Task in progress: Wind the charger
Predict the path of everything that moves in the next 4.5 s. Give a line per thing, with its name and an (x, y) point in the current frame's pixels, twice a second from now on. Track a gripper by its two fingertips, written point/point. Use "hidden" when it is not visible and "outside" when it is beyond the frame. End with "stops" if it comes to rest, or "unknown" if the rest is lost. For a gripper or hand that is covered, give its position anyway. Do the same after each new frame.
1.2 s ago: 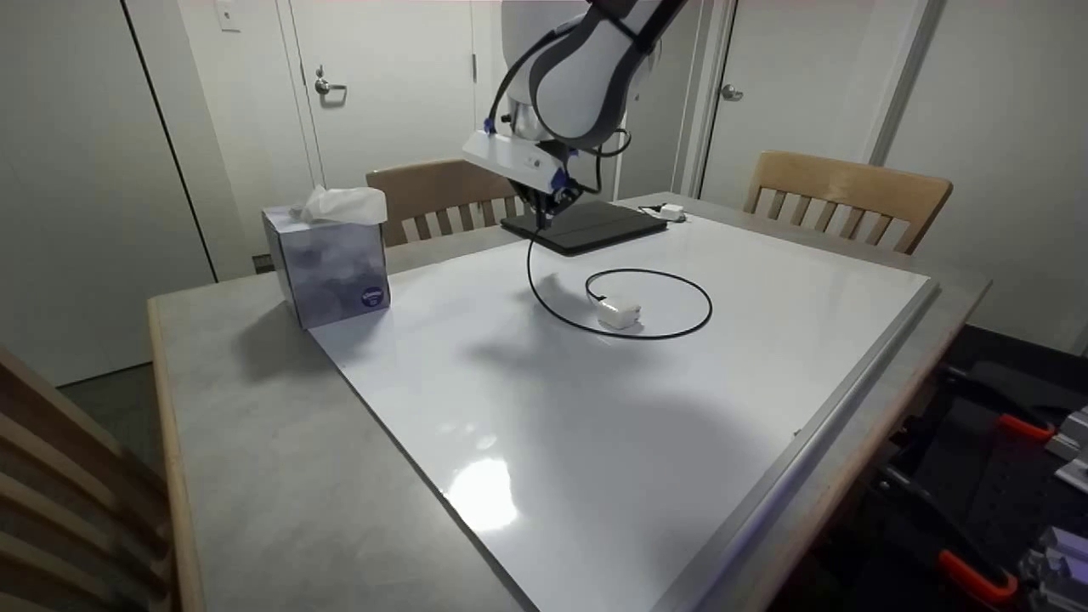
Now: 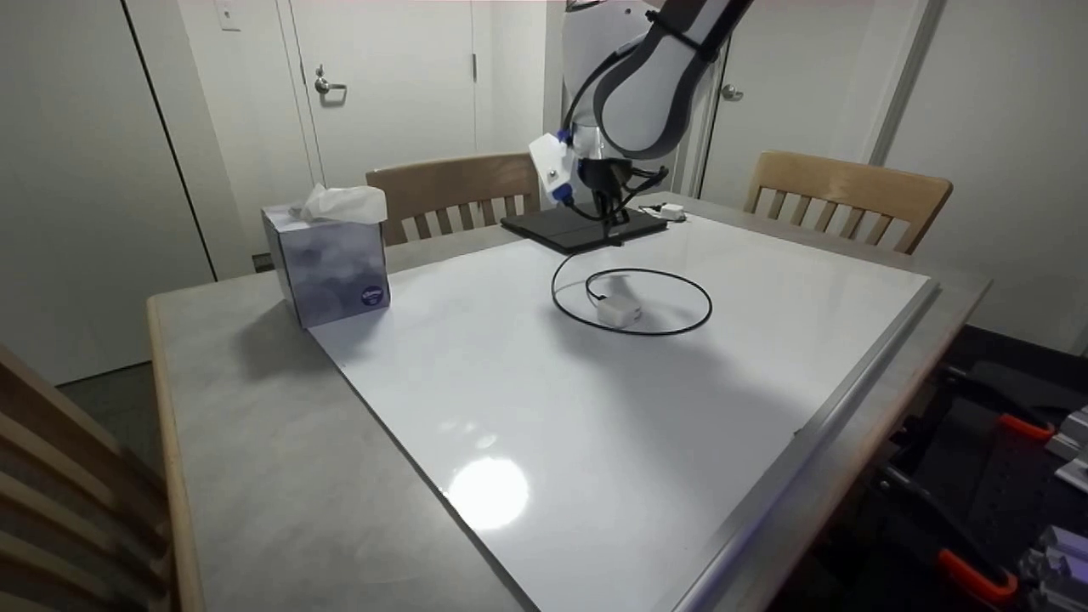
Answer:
white charger with black cable: (619, 306) (621, 305) (624, 304) (625, 305) (625, 306) (627, 306) (635, 307) (649, 310) stops
gripper: (610, 243)/(609, 241) (617, 242)/(616, 240) (651, 216)/(651, 215) (676, 232)/(676, 231) (703, 252)/(703, 251) (702, 249)/(702, 248) (724, 244)/(724, 242) (784, 257)/(785, 256) (788, 261)/(788, 260) (772, 260)/(775, 259)

